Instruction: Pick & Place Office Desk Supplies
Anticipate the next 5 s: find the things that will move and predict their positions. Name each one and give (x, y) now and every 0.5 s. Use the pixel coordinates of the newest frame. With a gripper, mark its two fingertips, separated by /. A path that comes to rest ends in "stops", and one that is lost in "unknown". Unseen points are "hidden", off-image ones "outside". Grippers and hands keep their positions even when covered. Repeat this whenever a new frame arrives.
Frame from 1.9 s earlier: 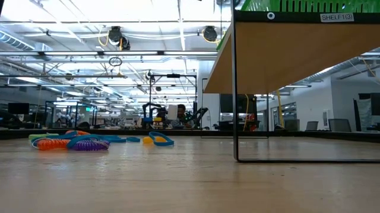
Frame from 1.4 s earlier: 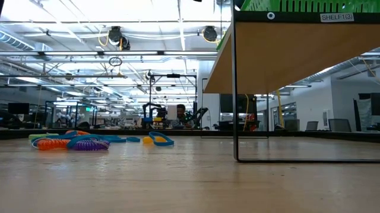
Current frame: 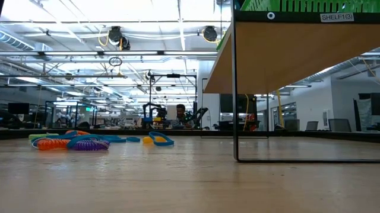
robot's left gripper: outside outside (219, 1)/(231, 2) (216, 5)/(227, 5) (194, 13)/(204, 9) (184, 12)/(192, 8) (184, 13)/(191, 11) (147, 52)/(154, 53) (77, 108)/(87, 113) (49, 133)/(62, 136) (50, 140)/(63, 142)
robot's right gripper: (231, 12)/(230, 13) (231, 14)/(231, 14) (246, 16)/(246, 16) (253, 23)/(249, 28) (265, 28)/(252, 42) (278, 22)/(264, 42) (279, 20)/(264, 39) (280, 14)/(264, 32) (280, 16)/(264, 33) (280, 17)/(264, 34) (276, 20)/(262, 36)

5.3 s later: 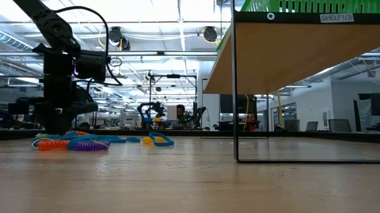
light green hair tie: (48, 136) (55, 133) (127, 57) (177, 8) (192, 3) (191, 5) (191, 8) (195, 11) (199, 9) hidden hidden
robot's left gripper: (47, 141)/(56, 143) (69, 130)/(69, 130) (148, 52)/(149, 52) outside outside outside outside outside (182, 5)/outside (181, 10)/outside (180, 12)/outside
robot's right gripper: (276, 20)/(262, 36) (276, 20)/(262, 36) (260, 22)/(252, 36) outside/(233, 14) (202, 5)/(199, 17) (183, 20)/(187, 25) (184, 19)/(186, 22) (185, 23)/(185, 23) (193, 15)/(193, 15) outside outside

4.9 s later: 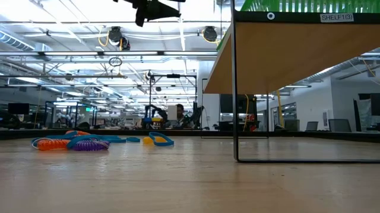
blue rubber band: (90, 137) (90, 137) (90, 137) (90, 137) (90, 137) (90, 137) (89, 137) (94, 133) (116, 114) (159, 53) (180, 15)
robot's left gripper: (180, 13)/outside (180, 13)/outside (148, 51)/(158, 46) (109, 99)/(121, 98) (73, 128)/(90, 128) (80, 137)/(97, 135) (78, 146)/(92, 146) (81, 146)/(82, 146) (122, 109)/(123, 109) (174, 33)/(174, 33) (186, 3)/(186, 2)
robot's right gripper: outside outside outside outside/(288, 7) (294, 0)/(285, 7) (294, 0)/(285, 7) (294, 1)/(285, 7) (294, 2)/(285, 8) (294, 2)/(285, 8) outside (239, 4)/(238, 9)

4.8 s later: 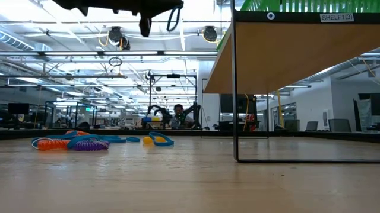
blue rubber band: (175, 18) (189, 12) (216, 8) (218, 5) (220, 3) (221, 4) (220, 7) (220, 9) (220, 8) (225, 7) hidden
robot's left gripper: (182, 2)/(182, 1) outside outside outside outside outside outside outside outside outside (163, 27)/(167, 14)
robot's right gripper: outside (229, 19)/(229, 22) (223, 21)/(223, 25) (224, 28)/(223, 35) (226, 11)/(222, 22) (233, 10)/(224, 24) (222, 10)/(216, 24) (216, 12)/(213, 19) (215, 15)/(215, 15) (222, 14)/(222, 14) (249, 28)/(249, 28)

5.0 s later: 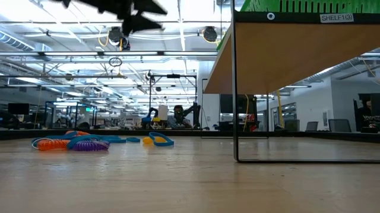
blue rubber band: (108, 138) (108, 138) (108, 138) (108, 138) (108, 138) (108, 138) (108, 137) (117, 124) (155, 68) (177, 43) (198, 17)
robot's left gripper: (163, 27)/(167, 14) (147, 52)/(152, 37) (145, 59)/(151, 46) (116, 107)/(128, 102) (106, 137)/(120, 135) (104, 143)/(117, 143) (104, 146)/(106, 146) (121, 125)/(121, 125) (163, 48)/(163, 48) outside outside
robot's right gripper: (249, 28)/(249, 28) (254, 34)/(253, 36) (257, 26)/(251, 34) (256, 20)/(251, 29) (256, 20)/(251, 29) (256, 20)/(251, 29) (256, 21)/(251, 29) (256, 21)/(251, 29) (255, 15)/(250, 23) (238, 11)/(234, 19) (220, 8)/(216, 20)

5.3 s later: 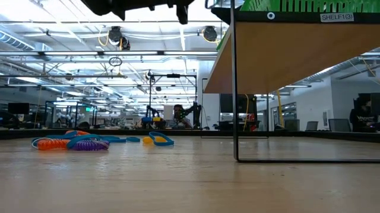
blue rubber band: (211, 2) (213, 3) (213, 4) (212, 7) (218, 6) hidden hidden hidden hidden hidden hidden
robot's left gripper: outside outside outside outside outside (187, 22)/(189, 7) (153, 28)/(156, 17) (142, 34)/(143, 21) (142, 36)/(143, 23) (134, 68)/(137, 57) (109, 111)/(118, 105)
robot's right gripper: (216, 6)/(212, 25) (214, 6)/(208, 24) (211, 13)/(209, 20) (210, 16)/(210, 16) (217, 13)/(217, 13) (248, 12)/(248, 12) (260, 24)/(260, 24) (261, 24)/(258, 27) (263, 19)/(256, 30) stops

